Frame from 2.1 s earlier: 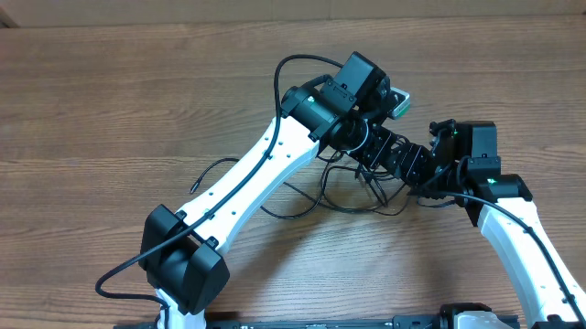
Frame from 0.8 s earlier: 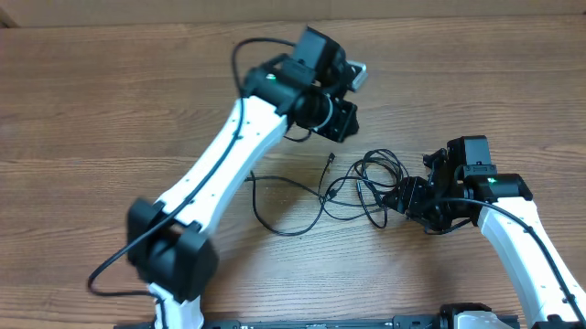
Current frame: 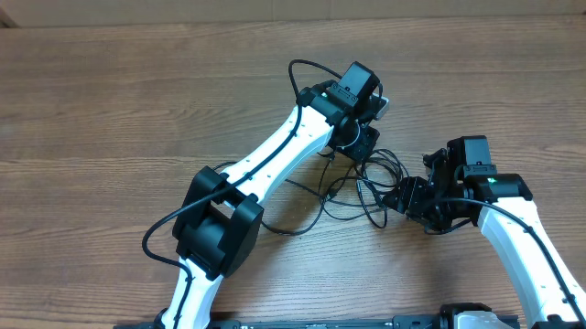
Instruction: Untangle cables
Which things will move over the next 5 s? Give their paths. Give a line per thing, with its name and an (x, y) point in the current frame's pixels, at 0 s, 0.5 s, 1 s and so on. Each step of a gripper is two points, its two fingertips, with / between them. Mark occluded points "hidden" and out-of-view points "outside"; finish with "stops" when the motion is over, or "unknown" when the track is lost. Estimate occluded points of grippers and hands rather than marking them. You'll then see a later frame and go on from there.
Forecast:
robot's left gripper: (358, 146)/(368, 151) (358, 150)/(368, 155) (363, 159)/(369, 162) (370, 162)/(370, 162) (393, 155)/(393, 155) (386, 132)/(386, 132) (344, 114)/(356, 117) (308, 127)/(317, 130) (301, 133)/(311, 136) (248, 175)/(261, 177) (303, 162)/(332, 161)
robot's right gripper: (388, 206)/(408, 215) (388, 206)/(408, 215) (388, 206)/(408, 215) (388, 198)/(409, 206) (392, 178)/(413, 187) (401, 199)/(423, 210) (397, 204)/(418, 213) (390, 206)/(423, 218) (390, 217)/(430, 233) (391, 219)/(431, 234) (397, 211)/(438, 228)

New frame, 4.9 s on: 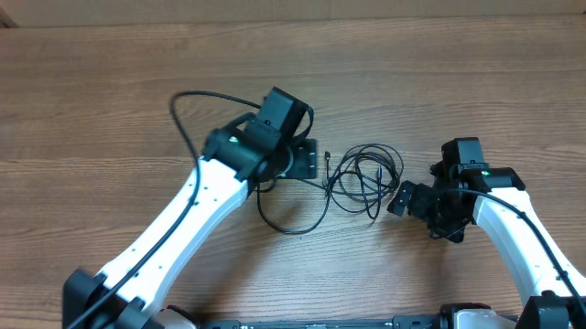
short black cable with slim plugs: (270, 194) (270, 194) (306, 171) (323, 154) (267, 156) (212, 159) (191, 162) (222, 168) (234, 177) (226, 188) (205, 191)
long thin black USB cable with white tag: (352, 182) (352, 182) (347, 179) (342, 178) (340, 180) (338, 183) stops
robot's left gripper: (279, 160)/(312, 159) (351, 183)/(369, 184) (371, 189)/(371, 189) (380, 134)/(380, 134) (280, 69)/(281, 69) (71, 7)/(72, 7) (124, 55)/(124, 55) (249, 102)/(250, 102) (221, 131)/(221, 131) (224, 158)/(224, 158) (156, 149)/(165, 147)
robot's right gripper: (393, 215)/(433, 230) (416, 199)/(456, 221) (418, 202)/(458, 224) (406, 183)/(442, 203) (410, 190)/(448, 210) stops

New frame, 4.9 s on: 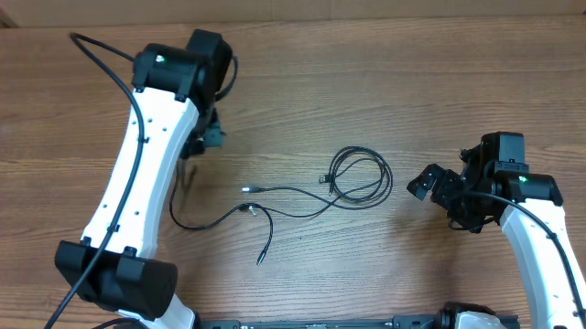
short black cable with slim plugs: (209, 192) (190, 189) (181, 185) (181, 185) (182, 184) (183, 183) (184, 182) (155, 179) (105, 175) (79, 172) (81, 170)
robot's left gripper: (178, 150)/(178, 150) (143, 150)/(185, 135) (180, 156)/(221, 151) (157, 178)/(204, 166) (131, 194)/(169, 170) (160, 204)/(178, 192) (165, 205)/(165, 205) (108, 160)/(108, 160) (31, 150)/(31, 149) (4, 140)/(4, 140) outside

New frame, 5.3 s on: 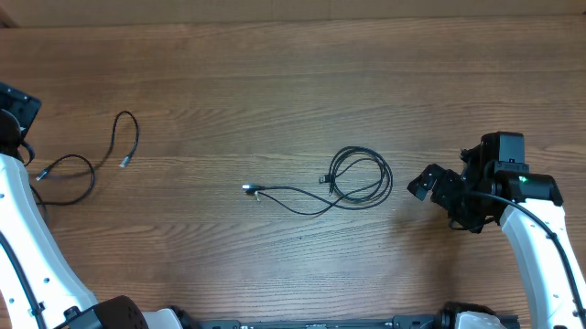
short black cable with slim plugs: (82, 168) (92, 187) (103, 197) (103, 197) (103, 197) (101, 198) (95, 199) (89, 200) (84, 210) (80, 224) (80, 226)
robot's left gripper: outside/(13, 107) (33, 143)/(57, 103) (121, 127)/(153, 102) (168, 136)/(202, 134) (183, 153)/(208, 152) (196, 155)/(196, 155) (178, 112)/(178, 112) (108, 125)/(108, 125) (54, 154)/(54, 153) (29, 253)/(29, 253) (29, 261)/(29, 261)

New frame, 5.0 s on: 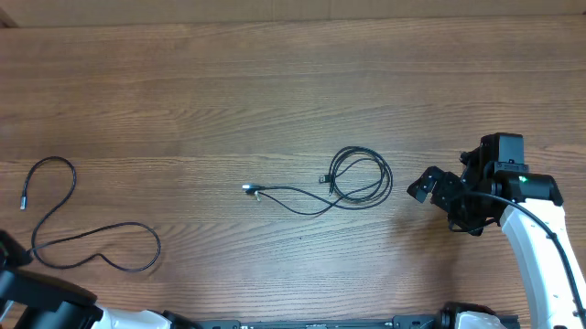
short black cable with slim plugs: (80, 226) (78, 214) (77, 210) stops
long thin black USB cable with white tag: (337, 185) (337, 185) (337, 185) (337, 185) (337, 185) (337, 185) (337, 185) (337, 185) (337, 185) (331, 171) (321, 150)
robot's left gripper: (29, 261)/(29, 261) (22, 218)/(22, 217) (17, 186)/(12, 179) (65, 164)/(61, 115) (171, 140)/(212, 118) (244, 140)/(289, 144) (324, 145)/(364, 163) (350, 151)/(372, 184) (360, 173)/(374, 206) (369, 187)/(373, 199) (362, 180)/(363, 181)
robot's right gripper: (412, 197)/(451, 217) (412, 197)/(451, 217) (412, 198)/(451, 218) (412, 199)/(451, 219) (413, 199)/(451, 219) (413, 199)/(451, 219) (438, 210)/(479, 240) (447, 210)/(486, 243) stops

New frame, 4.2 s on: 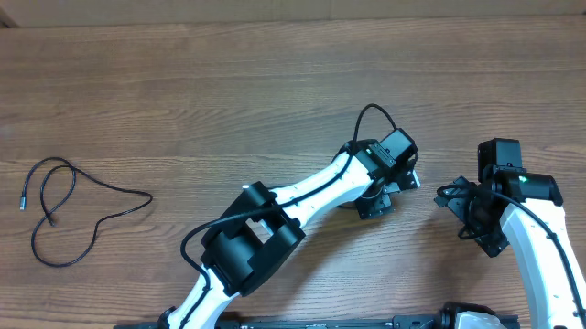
long thin black USB cable with white tag: (337, 185) (327, 163) (317, 141) (307, 119) (146, 114) (149, 172) (149, 172) (149, 172) (149, 172) (149, 172) (130, 167)
black cable with silver USB plug: (333, 181) (332, 179) (331, 176) (331, 174) (326, 167) stops
robot's left gripper: (365, 182)/(375, 209) (370, 193)/(370, 193) (367, 141)/(367, 141) (283, 38)/(284, 38) (56, 2)/(56, 1) (17, 57)/(18, 56) (135, 130)/(154, 111) (201, 154)/(223, 143) (202, 170)/(224, 161) (217, 182)/(218, 181) (170, 158)/(170, 158)

